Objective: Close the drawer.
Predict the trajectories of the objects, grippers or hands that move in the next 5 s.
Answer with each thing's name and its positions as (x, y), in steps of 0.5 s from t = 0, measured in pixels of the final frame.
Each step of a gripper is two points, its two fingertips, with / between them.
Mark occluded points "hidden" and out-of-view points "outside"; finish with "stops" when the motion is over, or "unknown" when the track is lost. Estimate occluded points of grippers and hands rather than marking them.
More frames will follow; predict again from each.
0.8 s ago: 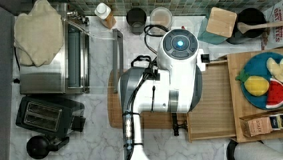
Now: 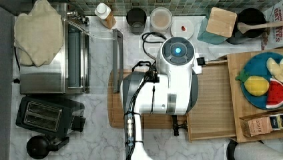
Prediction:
wooden drawer with black handle: (209, 101) (209, 101) (209, 101) (209, 101) (209, 101) (209, 101) (209, 101) (222, 100) (240, 98) (252, 97) (252, 97)
gripper: (168, 80)/(164, 78) (163, 89)/(160, 88) (163, 87)/(159, 86) (161, 93)/(157, 93) (159, 98)/(156, 98) (163, 98)/(160, 99) (171, 103)/(167, 103) (182, 101)/(179, 102) (205, 99)/(201, 99) (218, 97)/(214, 97) (218, 97)/(214, 97)

